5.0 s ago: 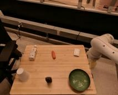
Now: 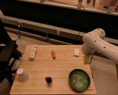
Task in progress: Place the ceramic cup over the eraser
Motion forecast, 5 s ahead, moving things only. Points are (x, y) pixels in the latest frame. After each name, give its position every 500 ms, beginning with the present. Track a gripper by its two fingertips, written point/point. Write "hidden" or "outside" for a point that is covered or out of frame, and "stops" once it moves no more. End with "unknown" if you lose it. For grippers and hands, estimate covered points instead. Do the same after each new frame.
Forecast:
robot's right gripper: (85, 64)/(82, 51) (84, 63)/(81, 50) (82, 61)/(79, 49) (80, 60)/(77, 48) (78, 59)/(75, 47) (75, 58)/(70, 46) (72, 58)/(67, 46) (68, 58)/(61, 46) (61, 58)/(54, 47) (56, 59)/(48, 48) (53, 60)/(43, 50)

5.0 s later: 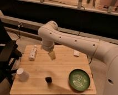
robot's right gripper: (53, 60)/(43, 50) (49, 61)/(39, 52) (46, 62)/(35, 54) (43, 63)/(31, 56) (40, 65)/(29, 58) (38, 67)/(26, 61) (36, 70)/(24, 64) (34, 71)/(21, 66) (32, 72)/(20, 67) (31, 73)/(19, 68) (31, 74)/(19, 68)

